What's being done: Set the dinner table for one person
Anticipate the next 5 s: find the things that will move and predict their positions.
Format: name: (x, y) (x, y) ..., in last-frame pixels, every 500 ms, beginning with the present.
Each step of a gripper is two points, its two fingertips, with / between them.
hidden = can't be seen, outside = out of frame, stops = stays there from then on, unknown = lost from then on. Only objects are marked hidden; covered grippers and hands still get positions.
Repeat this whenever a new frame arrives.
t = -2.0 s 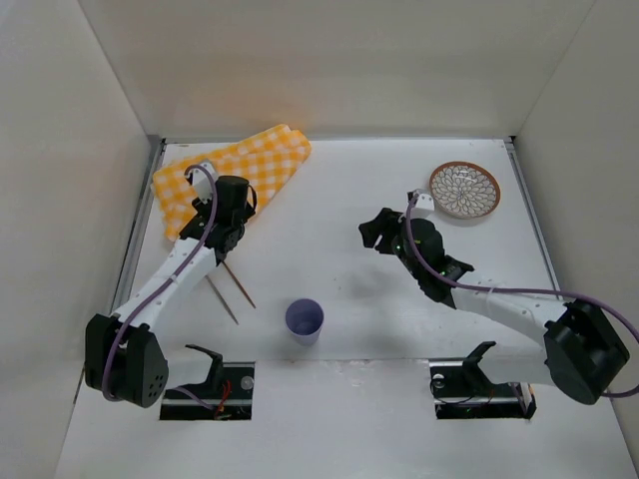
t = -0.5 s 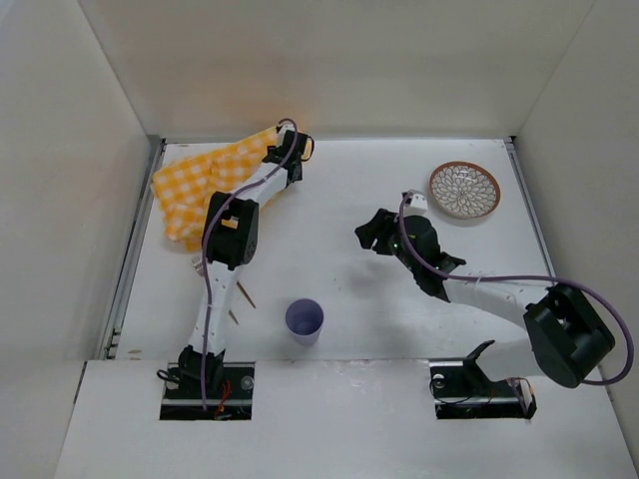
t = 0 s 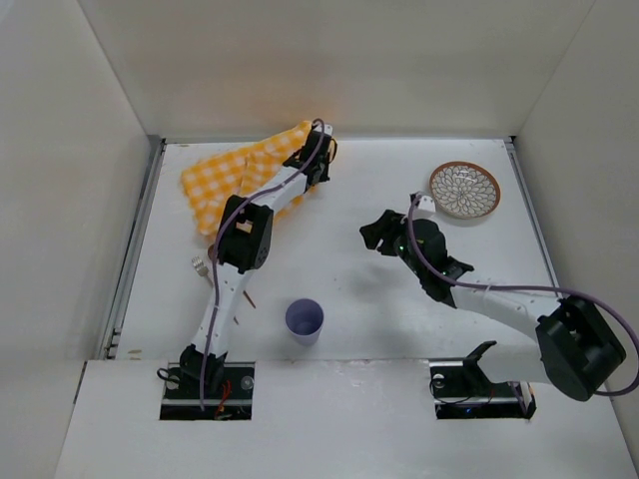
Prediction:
yellow checkered cloth: (256, 178) (286, 185) (287, 185) (287, 185) (288, 186) (290, 187) (299, 200) (306, 214) (308, 219) (309, 219) (319, 221)
robot's left gripper: (317, 174)/(323, 174) (346, 187)/(359, 186) (292, 151)/(313, 144) (273, 166)/(291, 161) (276, 163)/(292, 159) (285, 168)/(290, 167) (331, 163)/(336, 163) (371, 226)/(383, 229) (298, 213)/(316, 211) (257, 240)/(274, 232) (242, 246)/(257, 237)
robot's right gripper: (362, 228)/(378, 230) (384, 221)/(398, 226) (382, 224)/(397, 229) (372, 229)/(387, 233) (362, 233)/(377, 236) (361, 233)/(377, 236) (374, 223)/(389, 228) (405, 212)/(421, 222) (388, 235)/(404, 246) (387, 239)/(387, 239) (411, 221)/(411, 221)

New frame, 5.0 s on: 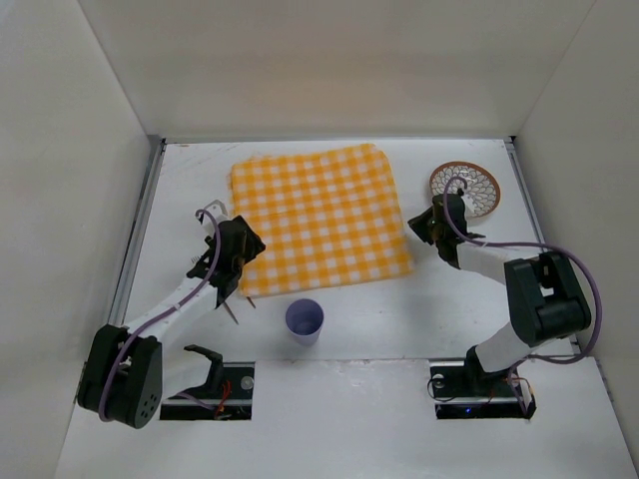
yellow checkered cloth: (319, 221) (319, 221) (323, 222) (337, 227) (337, 229) (336, 231) (341, 232) stops
robot's left gripper: (242, 246)/(257, 237) (239, 244)/(254, 234) (238, 244)/(253, 234) (247, 247)/(261, 238) (257, 243)/(262, 240) (257, 242)/(261, 239) (254, 248)/(258, 245) (248, 235)/(258, 228) (251, 235)/(266, 227) (254, 231)/(270, 223) (255, 231)/(271, 223)
robot's right gripper: (411, 222)/(411, 222) (398, 227)/(410, 237) (401, 235)/(401, 235) (416, 248)/(416, 248) (414, 251)/(414, 251) (411, 257)/(411, 257) (421, 252)/(421, 252) (419, 247)/(431, 257) (435, 213)/(448, 227) (480, 218)/(487, 233) (475, 213)/(480, 224)

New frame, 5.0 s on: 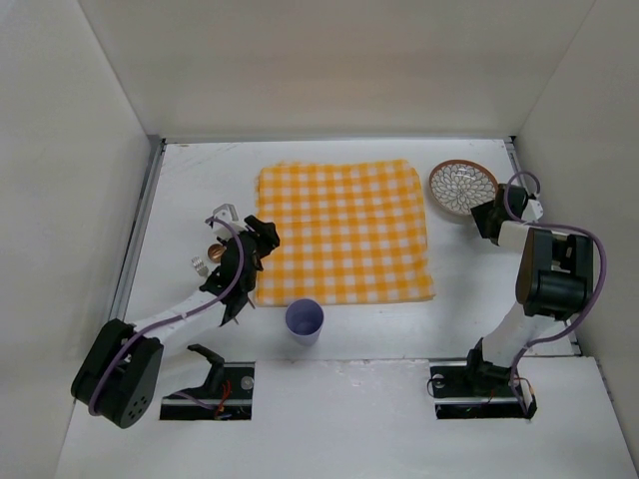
patterned plate with brown rim: (463, 188) (462, 188) (445, 195) (353, 206) (340, 234) stops
purple cup: (305, 321) (305, 321) (305, 321) (305, 321) (305, 321) (305, 321) (305, 321) (305, 321) (305, 320) (339, 217) (396, 150)
robot's right gripper: (475, 212)/(480, 222) (473, 208)/(473, 208) (475, 207)/(475, 207) (379, 220)/(379, 220) (365, 244)/(365, 244) (363, 236)/(372, 244) (354, 244)/(354, 244) (310, 291)/(319, 283) (314, 302)/(315, 301) (350, 218)/(350, 218) (416, 149)/(416, 149)

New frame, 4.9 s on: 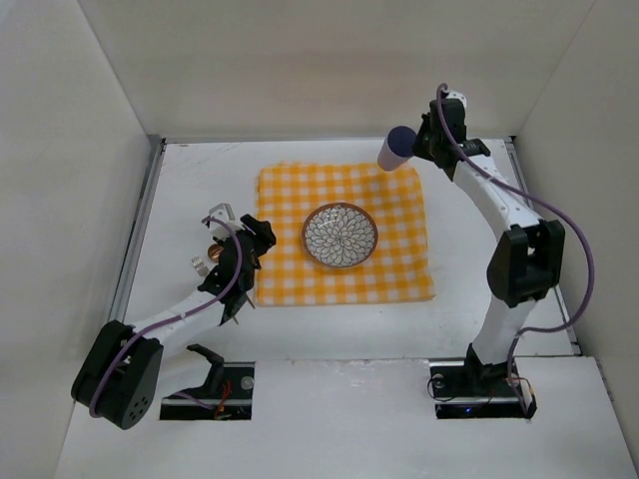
purple cup: (396, 148) (395, 162) (395, 170) stops
copper spoon: (232, 275) (232, 275) (232, 275) (232, 275) (232, 275) (232, 275) (232, 274) (254, 234) (364, 216) (397, 235) (397, 238)
robot's left gripper: (250, 230)/(266, 222) (250, 231)/(266, 223) (249, 232)/(265, 224) (248, 231)/(260, 224) (230, 259)/(241, 252) (228, 276)/(238, 270) (231, 276)/(234, 274) (244, 230)/(247, 228) (366, 216)/(370, 215) (396, 234)/(400, 233) (393, 238)/(403, 235)
robot's right gripper: (415, 147)/(415, 147) (413, 158)/(413, 158) (406, 165)/(416, 167) (419, 131)/(439, 136) (374, 219)/(377, 219) (363, 245)/(367, 245) (360, 247)/(373, 247) (382, 237)/(396, 240) (422, 229)/(434, 238) (435, 230)/(446, 240) (432, 233)/(443, 243)

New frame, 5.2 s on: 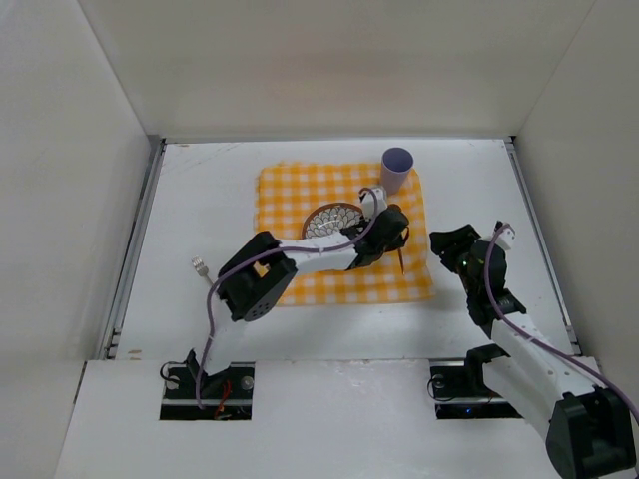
silver fork: (215, 289) (215, 289) (215, 289) (218, 287) (243, 270) (282, 243) stops
robot's left gripper: (388, 238)/(399, 236) (240, 248)/(251, 241) (209, 289)/(219, 281) (214, 292)/(218, 289) (255, 246)/(259, 244) (282, 243)/(286, 243) (283, 243)/(287, 243) (278, 244)/(291, 244) (245, 235)/(264, 226) (210, 271)/(225, 255) unknown
robot's right gripper: (432, 233)/(443, 243) (419, 241)/(421, 243) (401, 245)/(407, 248) (400, 242)/(407, 245) (400, 241)/(408, 245) (401, 241)/(408, 245) (401, 242)/(408, 245) (400, 241)/(410, 246) (407, 234)/(420, 242) (433, 230)/(446, 242) unknown

